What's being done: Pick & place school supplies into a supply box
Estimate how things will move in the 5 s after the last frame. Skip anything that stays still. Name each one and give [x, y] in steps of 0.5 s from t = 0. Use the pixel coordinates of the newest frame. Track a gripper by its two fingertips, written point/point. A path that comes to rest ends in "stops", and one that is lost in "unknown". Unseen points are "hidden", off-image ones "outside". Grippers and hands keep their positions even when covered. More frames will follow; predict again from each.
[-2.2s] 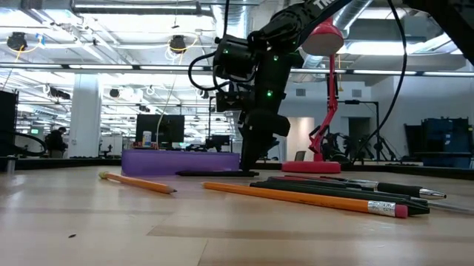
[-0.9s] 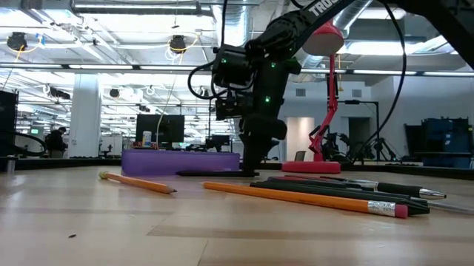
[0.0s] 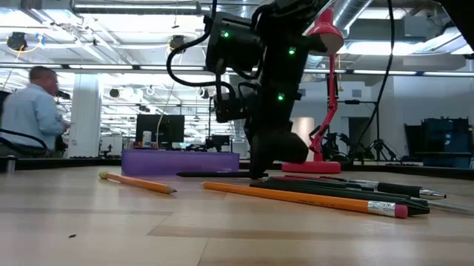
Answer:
slim black pen: [222, 174] [225, 136] [212, 124] [193, 127] [190, 131] hidden hidden hidden hidden hidden hidden
robot's left gripper: outside outside outside outside outside outside [76, 31]/[67, 36] [129, 111]/[117, 116] [140, 139]/[125, 140] [127, 181]/[111, 183] [128, 186]/[119, 188]
robot's right gripper: [256, 180]/[256, 178] [252, 137]/[252, 135] [226, 125]/[226, 123] [212, 132]/[213, 129] [206, 138]/[206, 135] [203, 131]/[204, 123] [214, 81]/[213, 76] [278, 37]/[271, 37] [327, 62]/[318, 58] [336, 55]/[327, 51] [342, 48]/[333, 44]

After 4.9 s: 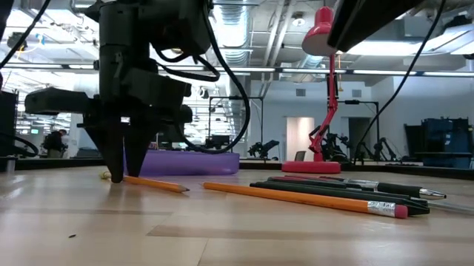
orange pencil with yellow eraser: [144, 182] [151, 181] [136, 167] [137, 111] [159, 108] hidden hidden hidden hidden hidden hidden
robot's left gripper: [131, 182]/[120, 184] [123, 194]/[122, 195] [119, 177]/[119, 177] [116, 119]/[116, 119] [150, 108]/[150, 108] [174, 139]/[174, 140] [174, 136]/[174, 142] [177, 98]/[176, 104] [138, 19]/[134, 21] [117, 7]/[112, 8] [116, 6]/[112, 7]
robot's right gripper: [342, 50]/[333, 46] [336, 50]/[328, 45] [334, 49]/[327, 43] [322, 50]/[317, 43] [317, 52]/[313, 46] [315, 53]/[311, 46] [309, 58]/[307, 52] [329, 114]/[327, 108] [332, 104]/[334, 104] [337, 134]/[344, 133] [355, 186]/[362, 178]

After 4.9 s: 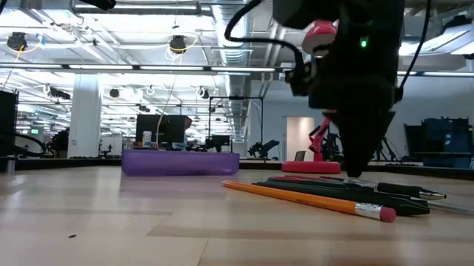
black and silver pen: [382, 187] [390, 187] [387, 186] [363, 183] [326, 169] [288, 147] [248, 122] [209, 97] [196, 111] [192, 129] hidden
orange pencil with pink eraser: [309, 199] [309, 199] [290, 201] [277, 202] stops
black pen with white logo: [340, 197] [340, 197] [331, 199] [325, 200] stops
red and black handled scissors: [370, 193] [370, 193] [354, 190] [343, 188] stops
robot's left gripper: [116, 7]/[111, 8] [118, 4]/[115, 6] [118, 5]/[115, 6] [85, 38]/[74, 40] [74, 47]/[65, 48] [77, 46]/[69, 47] [65, 52]/[56, 52] [52, 49]/[42, 49] [59, 45]/[50, 45] [59, 46]/[50, 45] [62, 44]/[53, 44]
robot's right gripper: [356, 179]/[363, 170] [366, 197]/[370, 190] [367, 196]/[367, 195] [341, 190]/[340, 189] [304, 181]/[303, 180] [277, 142]/[277, 141] [245, 120]/[245, 119] [202, 95]/[202, 94] [191, 101]/[192, 101] [181, 130]/[181, 129] [190, 137]/[193, 132]

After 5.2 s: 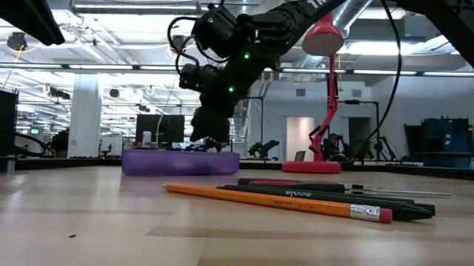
orange pencil: hidden hidden hidden hidden hidden hidden [24, 185] [40, 182] [66, 160] [99, 114] [159, 109]
robot's left gripper: [62, 44]/[53, 44] [54, 56]/[44, 56] [36, 80]/[18, 80] outside outside outside [8, 187]/outside [19, 199]/[17, 200] [54, 169]/[54, 170] [92, 117]/[92, 117] [162, 108]/[163, 108]
robot's right gripper: [192, 140]/[194, 132] [232, 105]/[233, 100] [257, 106]/[257, 102] [279, 87]/[278, 83] [281, 88]/[280, 83] [279, 94]/[279, 88] [278, 93]/[278, 88] [280, 93]/[280, 87] [278, 91]/[279, 85] [277, 90]/[277, 84] [274, 91]/[276, 85]

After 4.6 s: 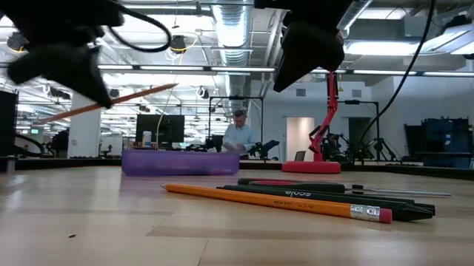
orange pencil: [106, 104] [173, 110] [185, 123] [178, 143] [179, 146] hidden hidden hidden hidden hidden hidden
robot's left gripper: [110, 107]/[110, 107] [175, 112]/[176, 112] [191, 124]/[191, 124] [174, 147]/[174, 148] [174, 150]/[175, 152] [174, 150]/[176, 154] [190, 153]/[191, 155] [189, 154]/[190, 156] [190, 159]/[191, 161] [191, 172]/[191, 174] [185, 171]/[185, 172]
robot's right gripper: [276, 90]/[277, 84] [274, 92]/[276, 85] [274, 93]/[275, 87] [274, 93]/[275, 87] [273, 93]/[274, 87] [273, 93]/[274, 87] [273, 93]/[274, 87] [273, 93]/[275, 87] [273, 93]/[274, 87] [290, 121]/[289, 112] [287, 120]/[287, 112]

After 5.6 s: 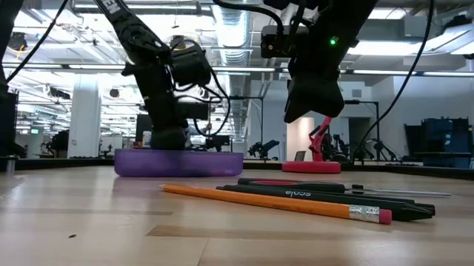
orange pencil: hidden hidden hidden hidden hidden hidden hidden [458, 205] [428, 183] [379, 146] [331, 110]
thick black pen: hidden hidden hidden hidden hidden hidden [470, 209] [450, 201] [433, 195] [427, 193] [420, 192]
robot's left gripper: [186, 167]/[185, 172] [179, 132]/[178, 134] [137, 83]/[126, 82] [105, 54]/[93, 52] [113, 42]/[103, 38] [114, 41]/[105, 37] [113, 42]/[103, 38] [113, 42]/[104, 38] [115, 42]/[106, 38] stops
robot's right gripper: [287, 121]/[287, 113] [287, 122]/[288, 114] [303, 116]/[299, 109] outside/[453, 105] outside outside outside outside [405, 187]/[405, 187] [370, 134]/[370, 134] [303, 91]/[303, 91]

